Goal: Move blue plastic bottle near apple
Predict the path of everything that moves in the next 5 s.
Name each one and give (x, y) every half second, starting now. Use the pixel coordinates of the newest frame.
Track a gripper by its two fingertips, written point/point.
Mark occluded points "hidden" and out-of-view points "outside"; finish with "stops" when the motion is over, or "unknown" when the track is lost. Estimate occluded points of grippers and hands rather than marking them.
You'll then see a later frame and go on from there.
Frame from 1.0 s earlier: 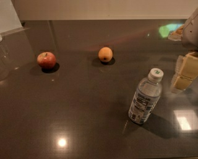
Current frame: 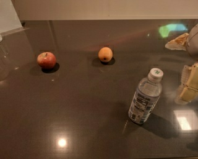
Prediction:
blue plastic bottle with white cap: (146, 97) (146, 97) (146, 97) (146, 97) (145, 97) (141, 82) (126, 62) (105, 51) (87, 46) (77, 45) (70, 46)
robot gripper: (178, 102)/(166, 46) (168, 108)/(155, 54) (158, 114)/(145, 62) (148, 114)/(137, 70) (140, 103)/(135, 79) (133, 87)/(130, 65) (117, 67)/(115, 47) (94, 53)/(95, 35) (75, 46)/(79, 32) (65, 45)/(69, 32) (57, 45)/(62, 33)

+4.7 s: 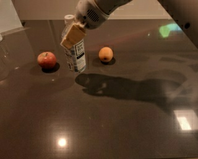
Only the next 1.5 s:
blue plastic bottle with white cap: (74, 45) (67, 47) (64, 50) (62, 53)
robot gripper: (61, 45)/(66, 32) (55, 46)/(60, 34) (52, 48)/(57, 37) (51, 51)/(55, 40)

